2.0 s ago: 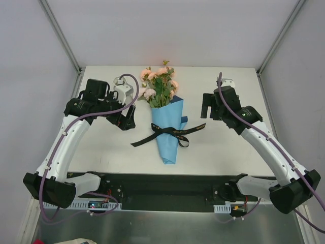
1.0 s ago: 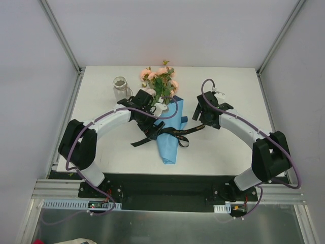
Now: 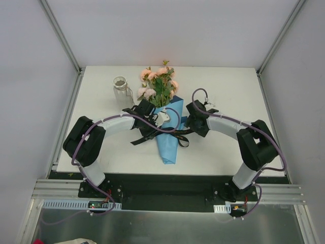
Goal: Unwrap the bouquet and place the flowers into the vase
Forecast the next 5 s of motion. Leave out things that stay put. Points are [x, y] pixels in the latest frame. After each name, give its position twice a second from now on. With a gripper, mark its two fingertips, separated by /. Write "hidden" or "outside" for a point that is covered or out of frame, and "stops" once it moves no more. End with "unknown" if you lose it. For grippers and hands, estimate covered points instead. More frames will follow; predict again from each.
black ribbon with gold lettering: [168, 134] [165, 134] [165, 133] [161, 128] [149, 126] [147, 130] [147, 132] [148, 132] [153, 132] stops
robot's left gripper: [151, 134]/[153, 138] [151, 132]/[152, 133] [149, 127]/[150, 128] [130, 112]/[131, 112] [99, 106]/[100, 107] [89, 114]/[89, 115] [89, 120]/[90, 120] [86, 123]/[87, 123] [79, 123]/[80, 124] [77, 116]/[97, 124] [93, 125]/[110, 133]
robot's right gripper: [188, 127]/[199, 133] [187, 125]/[191, 127] [191, 127]/[191, 127] [214, 127]/[214, 127] [180, 128]/[195, 129] [173, 141]/[187, 136] [164, 143]/[176, 136] [174, 136]/[174, 136] [215, 122]/[228, 124] [181, 140]/[197, 129] [163, 164]/[171, 148]

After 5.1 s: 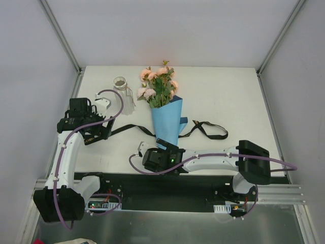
robot's right gripper: [162, 164]/[170, 147] [161, 158]/[169, 142] [161, 153]/[168, 139] [165, 136]/[179, 126] [164, 153]/[176, 139] [163, 156]/[172, 141] [159, 151]/[168, 137] [157, 149]/[166, 135] [158, 148]/[166, 134] [155, 149]/[164, 135] [158, 146]/[165, 132]

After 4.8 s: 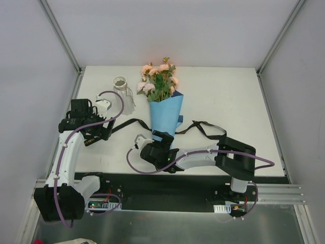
black ribbon with gold lettering: [155, 130] [154, 130] [154, 130] [153, 131] [153, 131] [152, 131] [152, 131] [152, 131] [152, 131] [150, 132] [147, 133]
blue wrapping paper: [166, 121] [166, 121] [167, 120] [167, 122] [167, 123] [168, 124] [168, 124] [168, 124] [173, 124] [176, 127] [180, 130]
robot's left gripper: [93, 126]/[110, 134] [93, 126]/[110, 134] [92, 123]/[109, 132] [92, 121]/[109, 129] [92, 119]/[109, 128] [95, 120]/[112, 128] [95, 121]/[112, 129] [95, 122]/[112, 130] [95, 122]/[112, 130] [96, 120]/[112, 128] [135, 99]/[147, 115]
robot's right gripper: [158, 147]/[166, 133] [157, 138]/[167, 127] [172, 132]/[188, 125] [168, 145]/[186, 141] [203, 101]/[224, 111] [184, 104]/[206, 99] [151, 122]/[162, 108] [148, 126]/[157, 112] [161, 116]/[171, 104] [189, 100]/[206, 94] [230, 98]/[250, 101]

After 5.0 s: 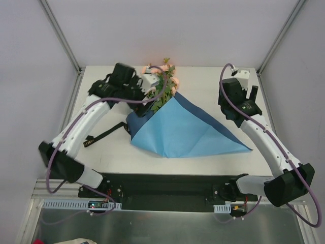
blue wrapping paper: [181, 131] [181, 131] [181, 131] [181, 131] [180, 131] [182, 129] [179, 133] [174, 135] [176, 145] [177, 153] [177, 159]
robot's left gripper: [138, 98]/[150, 113] [160, 103]/[169, 113] [158, 104]/[167, 112] [161, 110]/[164, 113] [162, 111]/[162, 111] [173, 106]/[173, 106] [166, 131]/[167, 133] [158, 149]/[157, 157] [152, 120]/[153, 142] [103, 113]/[120, 121] [90, 118]/[108, 122]
robot's right gripper: [229, 98]/[250, 101] [213, 98]/[232, 101] [210, 94]/[228, 96] [211, 92]/[229, 95] [210, 88]/[228, 91] [212, 84]/[230, 88] [217, 85]/[235, 90] [184, 123]/[200, 120] [185, 156]/[202, 148] [171, 91]/[184, 88] [165, 105]/[172, 103]

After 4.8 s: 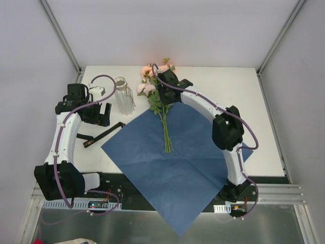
peach rose stem with bud: [165, 96] [165, 96] [165, 96] [163, 89] [156, 66] [143, 31] [134, 29] [125, 37] [116, 45] [122, 46] [131, 45]
robot's left gripper: [91, 119]/[109, 123] [89, 118]/[107, 121] [89, 120]/[107, 122] [89, 121]/[106, 123] [89, 121]/[106, 123] [85, 119]/[103, 120] stops
robot's right gripper: [164, 103]/[171, 101] [161, 104]/[168, 102] [162, 109]/[165, 109] [166, 109]/[166, 109] [168, 96]/[168, 96] [142, 46]/[142, 46] [122, 34]/[122, 34] [119, 38]/[119, 38] [112, 62]/[115, 59] [119, 81]/[130, 71] [159, 100]/[169, 93]

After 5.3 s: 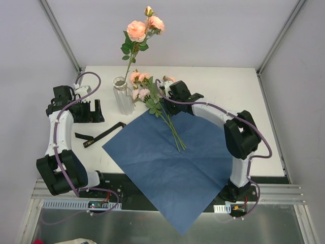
peach rose stem with bud: [154, 98] [154, 98] [154, 98] [154, 98] [153, 99] [177, 76] [202, 53] [138, 35] [96, 22] [101, 18] [102, 25]
robot's left gripper: [86, 120]/[103, 119] [87, 120]/[104, 120] [87, 120]/[104, 120] [87, 120]/[104, 120] [87, 120]/[104, 120] [86, 120]/[103, 120] [85, 115]/[102, 115] [85, 113]/[102, 112] [86, 114]/[103, 113] stops
robot's right gripper: [167, 112]/[172, 109] [161, 108]/[166, 105] [161, 109]/[165, 106] [160, 108]/[164, 106] [164, 112]/[164, 112] [173, 102]/[173, 102] [197, 85]/[197, 85] [158, 46]/[158, 45] [106, 52]/[107, 51] [106, 41]/[106, 41] [109, 51]/[109, 51]

